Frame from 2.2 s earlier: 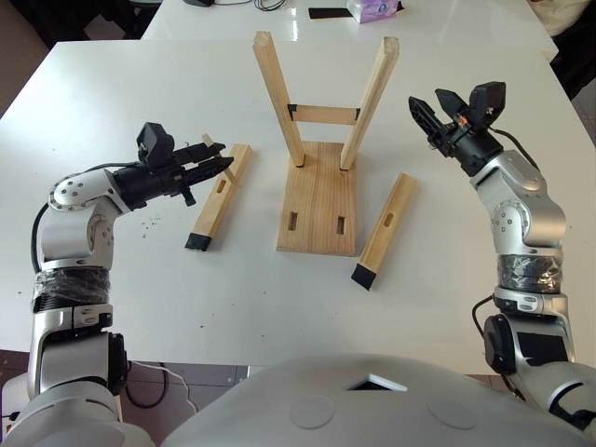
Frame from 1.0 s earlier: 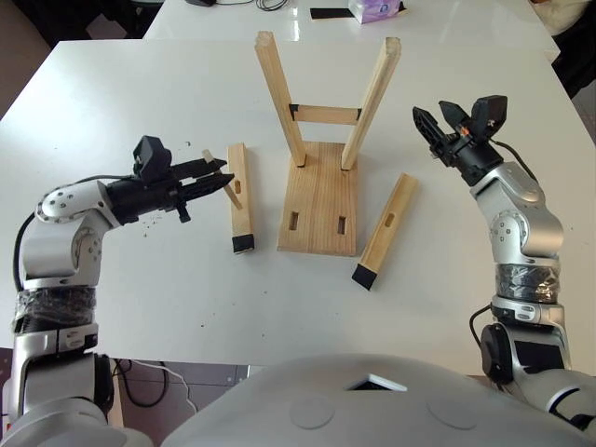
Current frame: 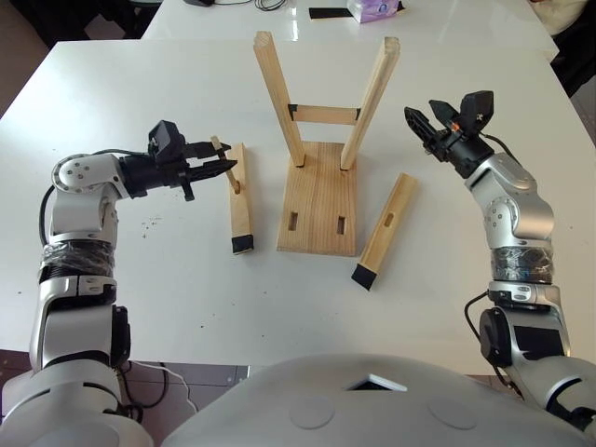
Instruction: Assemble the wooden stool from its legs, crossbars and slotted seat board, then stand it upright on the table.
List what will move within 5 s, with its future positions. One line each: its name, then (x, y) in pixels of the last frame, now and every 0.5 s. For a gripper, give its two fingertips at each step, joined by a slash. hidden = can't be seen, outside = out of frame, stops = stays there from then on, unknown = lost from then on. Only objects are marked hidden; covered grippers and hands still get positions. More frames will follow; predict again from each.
thin wooden crossbar: (225, 164) (229, 166) (233, 185) (228, 189) (226, 187) (229, 175) (229, 168) (227, 171) stops
slotted wooden leg with black tip: (240, 197) (240, 197) (246, 214) (243, 219) (242, 218) (243, 206) stops
left gripper: (231, 147)/(237, 162) (235, 150)/(241, 165) (239, 171)/(243, 187) (234, 176)/(237, 191) (232, 174)/(236, 189) (235, 161)/(241, 179) (228, 137)/(239, 156) (208, 102)/(228, 112) (189, 67)/(216, 67) (177, 74)/(207, 69) (176, 145)/(202, 141)
right gripper: (405, 107)/(429, 101) (405, 104)/(430, 97) (407, 111)/(431, 102) (406, 117)/(430, 109) (406, 123)/(430, 117) (409, 125)/(433, 122) (412, 127)/(437, 126) (410, 131)/(434, 130) (407, 136)/(431, 135) (408, 140)/(433, 140) (416, 144)/(441, 145)

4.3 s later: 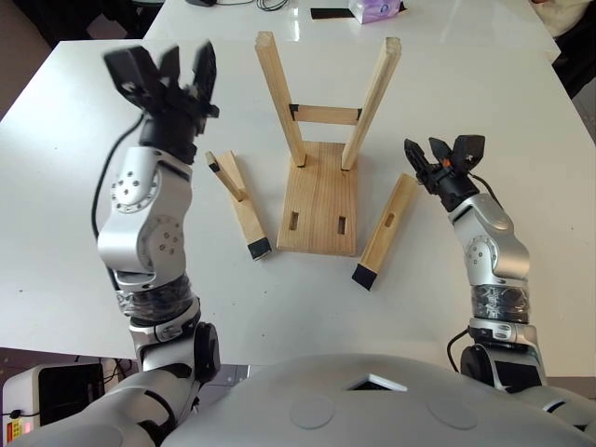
thin wooden crossbar: (224, 176) (226, 174) (227, 172) (227, 172) (226, 172) (223, 173) (216, 174) (210, 175) (203, 175) (207, 158) (74, 21)
slotted wooden leg with black tip: (243, 205) (244, 203) (246, 201) (246, 200) (246, 200) (243, 201) (236, 203) (228, 205) (219, 206) (224, 188) (130, 45)
left gripper: (177, 46)/(210, 41) (177, 116)/(204, 112) (176, 187)/(198, 183) (193, 199)/(217, 197) (214, 197)/(241, 196) (223, 201)/(251, 201) (216, 216)/(242, 216) (208, 231)/(233, 230) (199, 234)/(223, 235) (212, 218)/(234, 214) (134, 105)/(163, 94)
right gripper: (405, 139)/(429, 138) (413, 143)/(437, 143) (421, 146)/(445, 148) (419, 146)/(443, 147) (414, 144)/(438, 145) (412, 148)/(436, 149) (413, 158)/(437, 162) (415, 169)/(439, 174) (419, 165)/(442, 171) (441, 123)/(468, 127) (430, 15)/(464, 7)

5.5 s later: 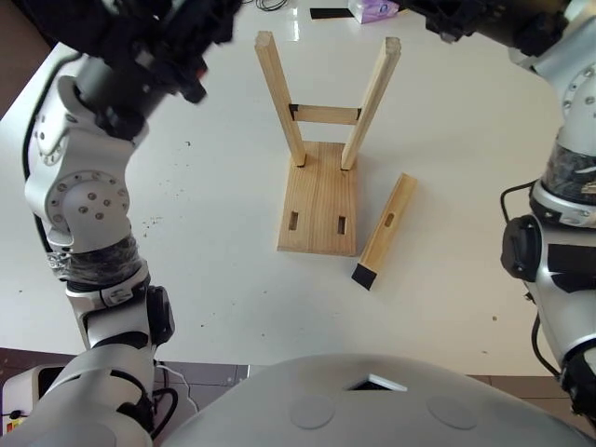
thin wooden crossbar: hidden (324, 2) (311, 3) (296, 7) (295, 31) (310, 81) (326, 131) (332, 178) (330, 180) stops
slotted wooden leg with black tip: hidden (320, 9) (353, 20) (371, 34) (386, 60) (392, 98) (397, 136) (397, 176) (394, 178) stops
left gripper: (216, 0)/(250, 0) (273, 45)/(309, 84) (288, 84)/(317, 127) (297, 99)/(323, 143) (286, 107)/(312, 145) (242, 103)/(269, 125) (199, 99)/(226, 105) (158, 120)/(180, 107) (141, 127)/(161, 111) (149, 134)/(170, 117) (154, 138)/(174, 121)
right gripper: (368, 0)/(396, 0) (381, 0)/(399, 0) (410, 0)/(415, 0) (424, 0)/(426, 0) (423, 22)/(427, 17) (408, 76)/(411, 60) (394, 130)/(396, 102) (388, 177)/(389, 148) (386, 179)/(386, 150) (385, 174)/(385, 144) (383, 178)/(383, 149)

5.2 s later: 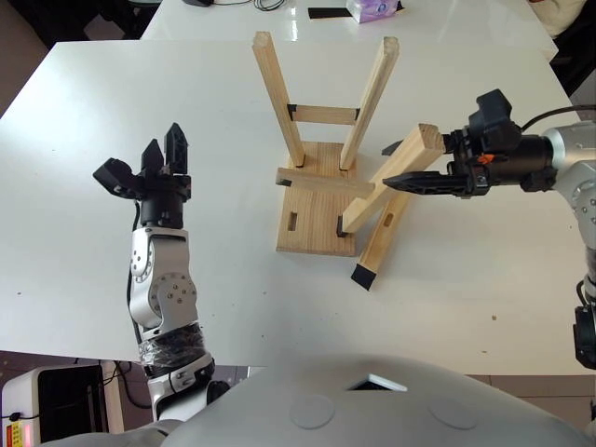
thin wooden crossbar: (325, 183) (326, 179) (322, 178) (318, 176) (315, 175) stops
slotted wooden leg with black tip: (390, 180) (388, 177) (383, 174) (378, 171) (373, 169) stops
slotted wooden leg with black tip: (385, 231) (385, 231) (385, 231) (385, 231) (385, 231) (387, 227) (390, 222) (394, 212) (397, 211) (399, 210) (443, 122)
wooden seat board with two braced legs: (320, 163) (321, 161) (319, 157) (317, 152) (315, 148) stops
left gripper: (155, 139)/(175, 122) (163, 141)/(183, 126) (162, 152)/(182, 137) (160, 164)/(180, 149) (159, 176)/(179, 161) (173, 179)/(193, 166) (183, 183)/(204, 170) (178, 187)/(198, 172) (176, 187)/(197, 172) (174, 187)/(196, 172) (120, 121)/(139, 100)
right gripper: (382, 181)/(381, 153) (380, 178)/(380, 150) (382, 203)/(381, 171) (385, 229)/(383, 192) (387, 254)/(385, 213) (379, 272)/(375, 234) (375, 270)/(375, 236) (392, 206)/(407, 178) (396, 222)/(414, 201) (400, 238)/(422, 223) (439, 158)/(464, 150)

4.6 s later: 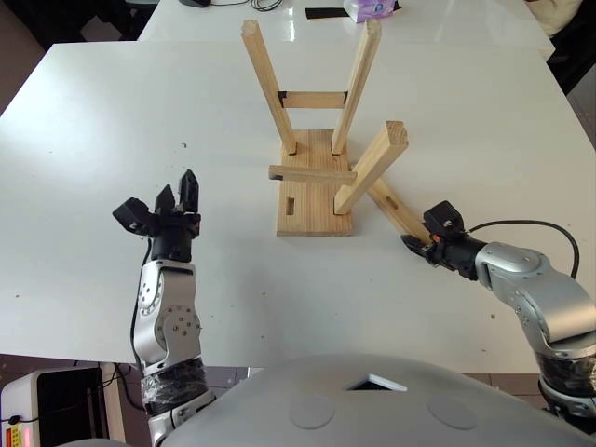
slotted wooden leg with black tip: (399, 210) (454, 101) hidden (377, 4) (363, 5) (344, 7) (221, 20) (185, 99) (215, 150) (237, 169) (238, 169)
left gripper: (169, 183)/(189, 169) (108, 105)/(127, 83) (154, 0)/(200, 0) (167, 0)/(220, 0) (207, 0)/(260, 0) (219, 0)/(266, 0) (178, 0)/(215, 0) (194, 74)/(216, 94) (227, 123)/(245, 144) (252, 145)/(267, 166) (256, 147)/(268, 170)
right gripper: (400, 236)/(421, 223) (449, 139)/(475, 132) outside (392, 26)/(410, 0) (391, 41)/(410, 10) (379, 48)/(399, 12) outside outside outside outside outside

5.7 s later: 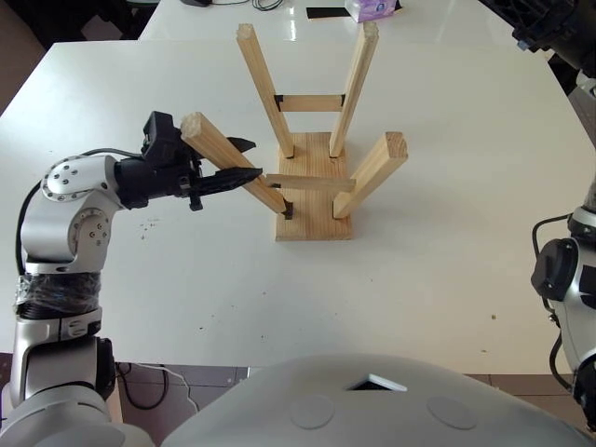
thin wooden crossbar: (310, 183) (311, 183) (300, 191) (292, 200) (297, 194) (305, 177) (305, 158) (303, 156) (308, 169) stops
slotted wooden leg with black tip: (370, 175) (371, 175) (360, 178) (354, 183) (358, 173) (360, 152) (356, 132) (355, 130) (362, 142) stops
slotted wooden leg with black tip: (234, 164) (238, 168) (227, 180) (226, 196) (235, 198) (249, 188) (256, 171) (252, 168) (257, 180) stops
wooden seat board with two braced legs: (311, 152) (312, 151) (296, 158) (282, 167) (284, 163) (282, 152) (279, 140) (278, 139) (283, 147) stops
left gripper: (256, 144)/(264, 170) (262, 150)/(268, 176) (253, 164)/(258, 193) (253, 182)/(264, 210) (259, 182)/(269, 206) (269, 170)/(281, 195) (273, 153)/(286, 176) (269, 149)/(282, 171) (275, 162)/(287, 184) stops
right gripper: (461, 0)/(480, 0) (454, 0)/(473, 0) (461, 0)/(480, 0) (461, 0)/(478, 0) (424, 0)/(440, 0) (340, 44)/(350, 41) (282, 111)/(286, 106) (279, 118)/(283, 114) (279, 131)/(283, 127) (286, 146)/(290, 141) (292, 157)/(295, 153)

